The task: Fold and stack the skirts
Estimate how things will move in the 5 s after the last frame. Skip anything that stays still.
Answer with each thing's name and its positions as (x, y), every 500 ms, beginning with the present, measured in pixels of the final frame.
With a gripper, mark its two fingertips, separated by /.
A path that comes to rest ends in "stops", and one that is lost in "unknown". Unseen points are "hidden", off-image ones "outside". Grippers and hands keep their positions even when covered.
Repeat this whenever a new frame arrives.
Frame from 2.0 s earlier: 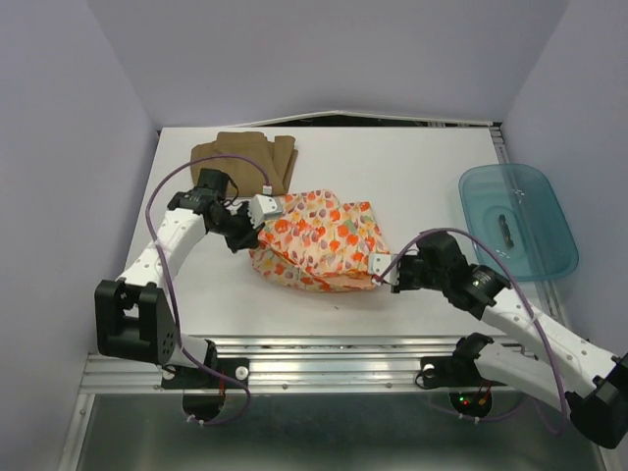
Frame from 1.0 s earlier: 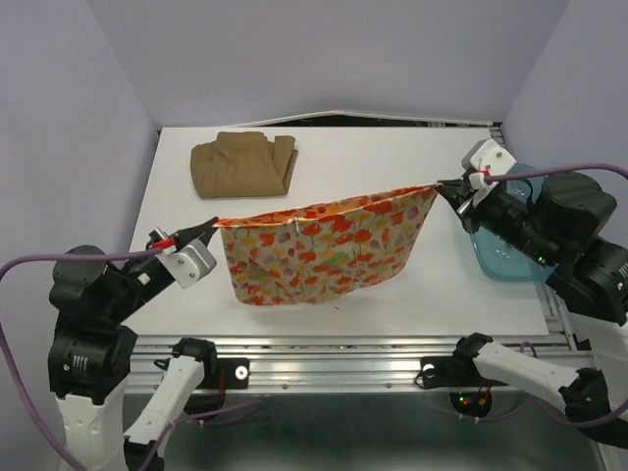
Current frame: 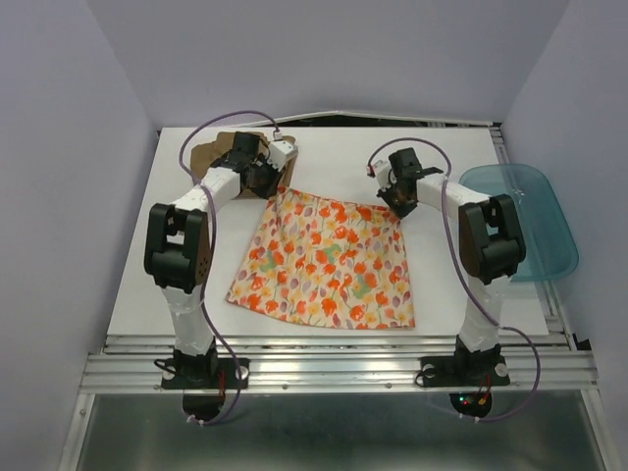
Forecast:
orange floral skirt: (327, 263) (327, 260) (327, 262) (325, 279) (323, 284) (325, 285) (329, 277) (326, 275) (323, 274) (324, 257) (325, 259)
robot's left gripper: (272, 189)/(276, 192) (251, 174)/(264, 184) (260, 230)/(268, 237) (281, 213)/(288, 218) (304, 183)/(309, 188) (332, 203)/(333, 203) (329, 186)/(338, 192) (288, 208)/(298, 217) (287, 237)/(293, 243) (310, 206)/(317, 211) (293, 206)/(302, 214)
robot's right gripper: (401, 215)/(403, 213) (399, 188)/(410, 180) (395, 223)/(396, 222) (406, 268)/(407, 267) (392, 244)/(394, 242) (404, 272)/(406, 271) (400, 270)/(405, 267) (391, 236)/(399, 230) (403, 275)/(404, 274) (403, 283)/(404, 283) (377, 252)/(378, 251)

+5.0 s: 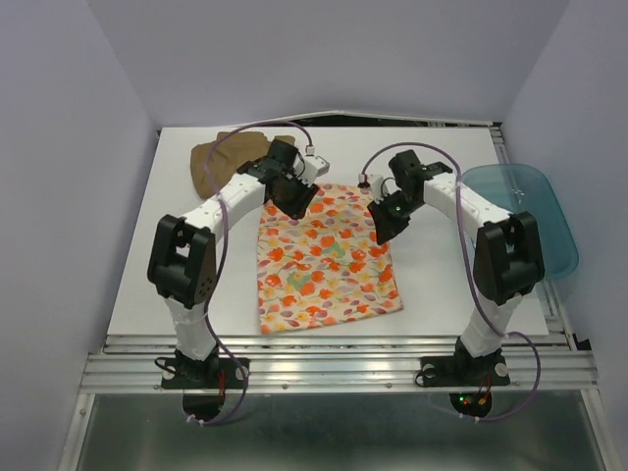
orange floral skirt: (325, 258) (329, 269) (340, 277) (342, 277) (342, 277) (342, 277) (342, 277) (342, 276) (342, 248) (341, 235) (344, 246)
robot's left gripper: (295, 209)/(304, 217) (285, 243)/(293, 251) (297, 262)/(302, 270) (308, 169)/(316, 177) (304, 191)/(310, 199) (295, 192)/(300, 199) (294, 197)/(296, 199) (294, 197)/(294, 197) (292, 165)/(292, 165) (283, 159)/(283, 159) (287, 244)/(287, 244)
robot's right gripper: (378, 244)/(379, 243) (389, 286)/(390, 285) (401, 297)/(404, 294) (387, 200)/(392, 196) (389, 207)/(397, 200) (393, 211)/(400, 204) (397, 213)/(403, 205) (400, 212)/(400, 212) (404, 183)/(404, 183) (412, 174)/(412, 174) (407, 244)/(407, 244)

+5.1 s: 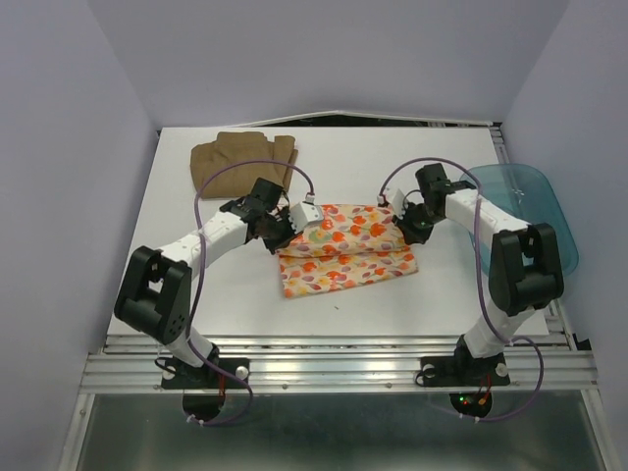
orange floral skirt: (345, 249) (345, 248) (346, 256) (346, 257) (346, 257) (345, 257) (343, 256) (342, 255) (341, 256) (338, 264) (336, 263)
robot's left gripper: (287, 244)/(287, 244) (288, 226)/(288, 226) (290, 274)/(290, 275) (289, 250)/(294, 263) (304, 260)/(308, 274) (312, 265)/(315, 278) (309, 272)/(311, 284) (308, 284)/(308, 284) (306, 278)/(306, 278) (305, 288)/(305, 288) (304, 299)/(304, 299)
robot's right gripper: (407, 242)/(407, 242) (408, 211)/(408, 211) (414, 262)/(414, 262) (406, 237)/(416, 219) (415, 258)/(419, 258) (402, 271)/(410, 273) (404, 264)/(408, 264) (403, 266)/(404, 266) (404, 260)/(404, 260) (399, 264)/(409, 266) (402, 256)/(415, 257)

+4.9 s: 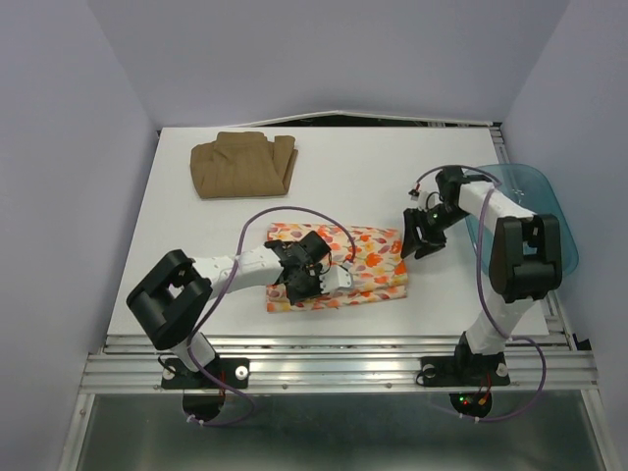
orange floral skirt: (336, 266) (338, 251) (341, 242) (339, 253) (340, 253) (348, 244) stops
robot's left gripper: (304, 300)/(304, 300) (300, 276)/(300, 276) (294, 214)/(300, 229) (275, 232)/(281, 235) (274, 256)/(274, 256) (293, 229)/(293, 229) (293, 214)/(294, 214) (314, 248)/(314, 248) stops
robot's right gripper: (401, 257)/(414, 258) (394, 185)/(406, 184) (385, 229)/(390, 228) (387, 260)/(397, 261) (390, 210)/(404, 207) (390, 210)/(404, 208) (358, 213)/(367, 212) (332, 239)/(339, 237) (324, 252)/(332, 249) (321, 249)/(325, 247) (322, 243)/(322, 243)

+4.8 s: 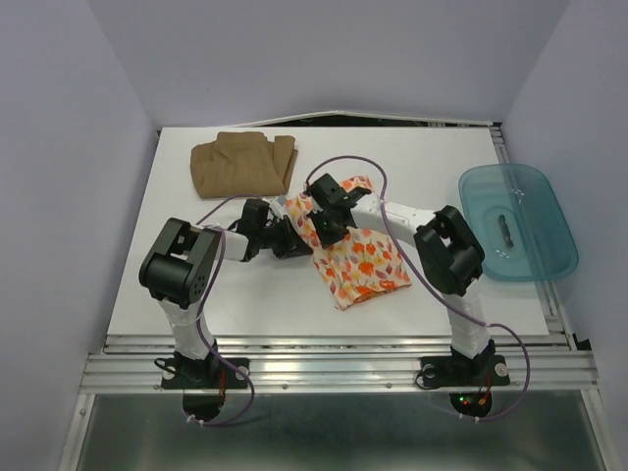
robot's left gripper: (312, 250)/(312, 250) (312, 250)/(312, 250) (312, 250)/(312, 250) (309, 248)/(309, 248) (294, 231)/(294, 231) (337, 245)/(337, 245) (327, 275)/(327, 275) (318, 257)/(318, 257) (338, 257)/(338, 257) (322, 285)/(322, 285) (321, 281)/(321, 281)
robot's right gripper: (325, 245)/(325, 245) (317, 244)/(317, 244) (313, 246)/(313, 246) (315, 250)/(315, 250) (297, 243)/(310, 242) (364, 210)/(372, 210) (363, 261)/(368, 263) (363, 271)/(368, 274) (361, 241)/(365, 244) (361, 273)/(366, 277) (361, 230)/(366, 232)

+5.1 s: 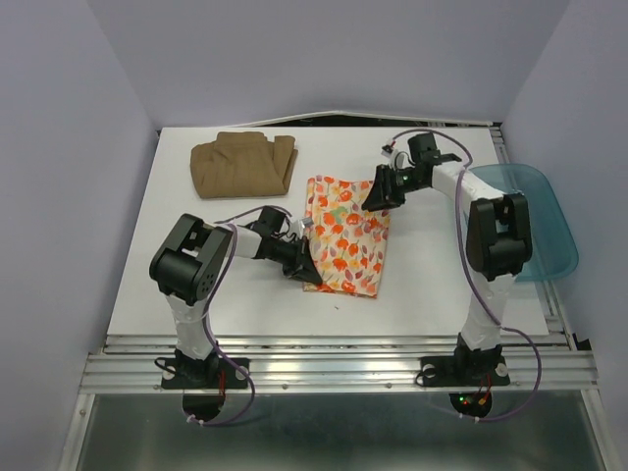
orange floral skirt: (345, 236) (342, 234) (342, 233) (341, 233) (340, 233) (339, 237) (341, 248) (339, 260) (337, 265) (334, 266) (331, 262)
robot's left gripper: (321, 281)/(321, 281) (321, 281)/(321, 281) (326, 225)/(332, 231) (332, 283)/(332, 300) (335, 278)/(335, 291) (334, 290)/(334, 290) (332, 306)/(332, 306) (329, 313)/(329, 313) (336, 311)/(336, 311) (339, 263)/(339, 263) (330, 237)/(330, 237)
robot's right gripper: (362, 209)/(368, 211) (360, 206)/(364, 209) (355, 190)/(361, 191) (336, 243)/(341, 244) (336, 245)/(340, 246) (335, 248)/(339, 249) (337, 211)/(345, 211) (353, 214)/(360, 213) (347, 226)/(351, 225) (343, 243)/(346, 241) (342, 246)/(344, 245)

